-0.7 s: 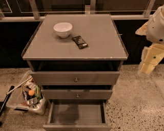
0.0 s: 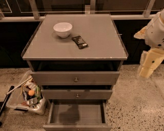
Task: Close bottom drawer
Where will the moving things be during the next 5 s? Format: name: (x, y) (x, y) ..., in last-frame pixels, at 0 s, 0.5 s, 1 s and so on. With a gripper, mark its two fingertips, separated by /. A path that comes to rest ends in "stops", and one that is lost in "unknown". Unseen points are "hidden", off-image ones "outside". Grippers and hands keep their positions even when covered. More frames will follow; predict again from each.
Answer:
robot gripper with yellow fingers: (134, 36)/(142, 77) (127, 53)/(134, 90) (124, 74)/(126, 89) (123, 88)/(122, 82) (118, 92)/(118, 88) (112, 100)/(113, 97) (108, 109)/(108, 106) (104, 116)/(104, 113) (101, 120)/(102, 118) (99, 125)/(100, 123) (98, 129)/(99, 128)

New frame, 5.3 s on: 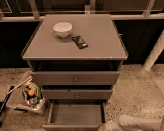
gray wooden drawer: (78, 117) (78, 117) (78, 117) (78, 117) (78, 117) (78, 117) (78, 114) (78, 110) (78, 109) (78, 107) (78, 106)
robot gripper with yellow fingers: (98, 130)/(99, 130) (98, 130)/(99, 130) (96, 130)/(97, 130) (95, 130)/(97, 130) (95, 130)/(97, 130) (95, 130)/(95, 130) (95, 123)/(93, 130) (95, 117)/(92, 127) (91, 116)/(92, 117) (91, 113)/(92, 115) (92, 114)/(93, 115)

